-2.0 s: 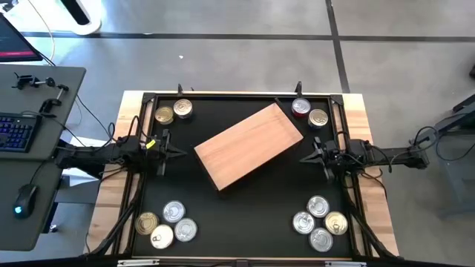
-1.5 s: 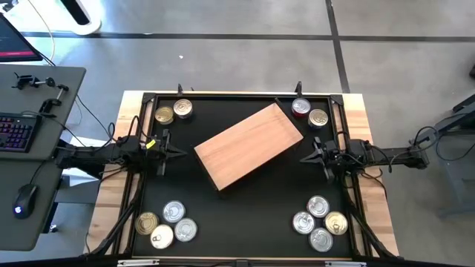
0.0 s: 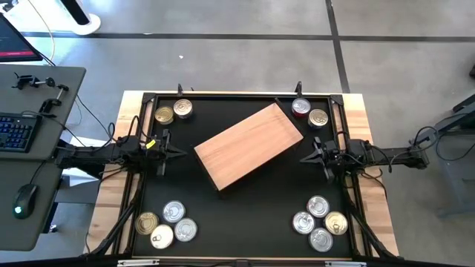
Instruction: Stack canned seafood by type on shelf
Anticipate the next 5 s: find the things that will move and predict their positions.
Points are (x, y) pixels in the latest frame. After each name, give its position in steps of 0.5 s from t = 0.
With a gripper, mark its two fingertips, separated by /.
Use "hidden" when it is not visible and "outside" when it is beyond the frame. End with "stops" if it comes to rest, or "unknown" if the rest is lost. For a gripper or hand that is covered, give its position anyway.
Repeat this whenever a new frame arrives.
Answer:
left gripper: (187, 153)/(187, 154) (187, 153)/(187, 154) (187, 153)/(187, 154) (187, 153)/(187, 154) (187, 153)/(187, 154) (187, 153)/(187, 154) (187, 153)/(187, 154) (187, 153)/(187, 154) (187, 152)/(187, 154) (179, 148)/(179, 150) (193, 166)/(192, 168)
right gripper: (300, 159)/(300, 161) (300, 159)/(300, 161) (300, 159)/(300, 161) (300, 159)/(300, 161) (300, 159)/(300, 161) (321, 136)/(320, 139) (309, 183)/(312, 186) (297, 201)/(310, 212) (292, 211)/(311, 225) stops

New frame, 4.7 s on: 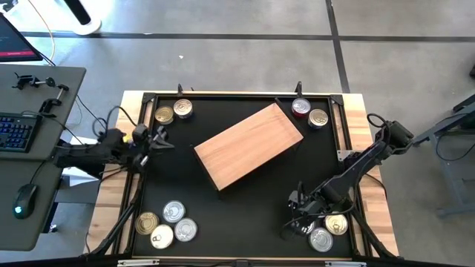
red can with silver lid: (304, 222) (304, 222) (303, 223) (302, 223) (284, 226) (267, 223) (261, 220) (259, 220) stops
left gripper: (174, 146)/(174, 148) (205, 179)/(204, 181) (225, 207)/(224, 209) (238, 231)/(237, 234) (248, 225)/(245, 237) (255, 217)/(250, 236) (259, 211)/(254, 233) (261, 211)/(255, 232) stops
right gripper: (292, 213)/(312, 228) (292, 214)/(312, 229) (293, 216)/(311, 230) (293, 217)/(310, 231) (278, 216)/(290, 235) (265, 212)/(272, 233) (260, 209)/(267, 230) (259, 209)/(265, 230) (257, 210)/(264, 230) (257, 209)/(264, 232) (260, 207)/(266, 230)

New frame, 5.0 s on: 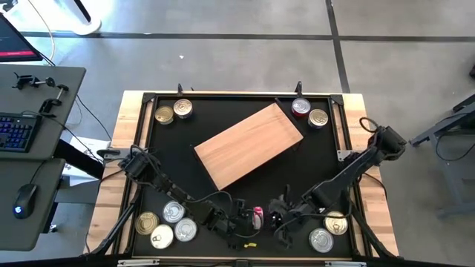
red can with silver lid: (257, 218) (260, 217) (263, 218) (266, 219) (268, 219) (267, 218) (267, 217) (268, 203) (278, 139) (275, 132) (271, 124)
left gripper: (260, 210)/(255, 229) (262, 208)/(257, 233) (250, 212)/(247, 228) (240, 213)/(238, 222) (230, 213)/(230, 215) (224, 207)/(224, 209) (219, 200)/(219, 202) (211, 196)/(211, 199) (199, 202)/(199, 205) (205, 201)/(205, 203) (211, 199)/(211, 200)
right gripper: (260, 207)/(266, 230) (260, 209)/(265, 225) (264, 211)/(265, 225) (267, 212)/(267, 227) (268, 212)/(269, 228) (267, 210)/(270, 227) (266, 208)/(270, 227) (268, 193)/(271, 213) (278, 128)/(278, 150) (276, 121)/(274, 143) (273, 114)/(270, 136)

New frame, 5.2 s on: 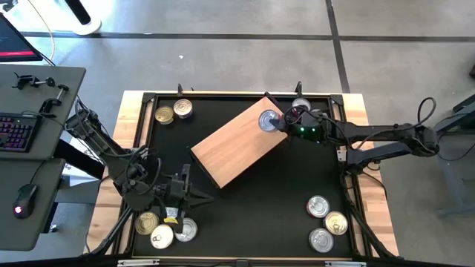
left gripper: (214, 198)/(214, 200) (214, 199)/(214, 200) (214, 199)/(214, 201) (213, 200)/(213, 202) (212, 202)/(212, 203) (212, 202)/(212, 203) (212, 202)/(212, 203) (212, 203)/(212, 204) (211, 204)/(211, 206) (214, 208)/(214, 209) (232, 219)/(232, 221)
right gripper: (272, 111)/(269, 133) (271, 110)/(267, 131) (270, 109)/(265, 129) (269, 107)/(264, 128) (269, 106)/(263, 126) (270, 105)/(263, 127) (271, 102)/(263, 129) (276, 123)/(273, 149) (281, 149)/(285, 173) (288, 174)/(299, 196) (299, 197)/(316, 214)

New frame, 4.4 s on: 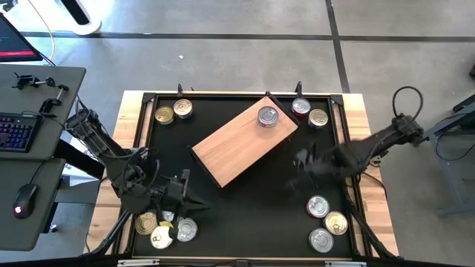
red can with silver lid: (318, 206) (318, 206) hidden (269, 215) (267, 214) (264, 211) stops
left gripper: (210, 205)/(210, 207) (228, 217)/(228, 219) (250, 233)/(249, 235) (258, 234)/(256, 239) (262, 224)/(258, 236) (263, 205)/(256, 227) (260, 208)/(253, 229) (257, 208)/(250, 230) (262, 204)/(256, 225) stops
right gripper: (286, 170)/(295, 192) (297, 192)/(312, 210) (304, 202)/(319, 217) (276, 205)/(287, 223) (264, 204)/(272, 224) (262, 201)/(269, 222) stops

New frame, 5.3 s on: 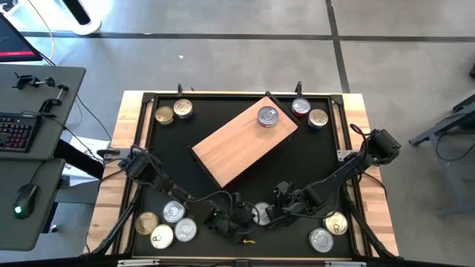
left gripper: (259, 205)/(253, 225) (257, 208)/(252, 227) (259, 210)/(254, 229) (259, 210)/(256, 229) (259, 209)/(258, 229) (258, 209)/(260, 228) (259, 210)/(257, 226) (256, 209)/(253, 223) (243, 206)/(241, 220) (230, 202)/(229, 218) (222, 200)/(222, 217)
right gripper: (260, 203)/(266, 224) (258, 206)/(264, 227) (260, 205)/(268, 231) (261, 203)/(271, 229) (262, 201)/(274, 227) (263, 199)/(278, 225) (269, 205)/(285, 230) (272, 210)/(289, 233) (265, 210)/(278, 230) (258, 210)/(267, 228) (254, 210)/(260, 226)

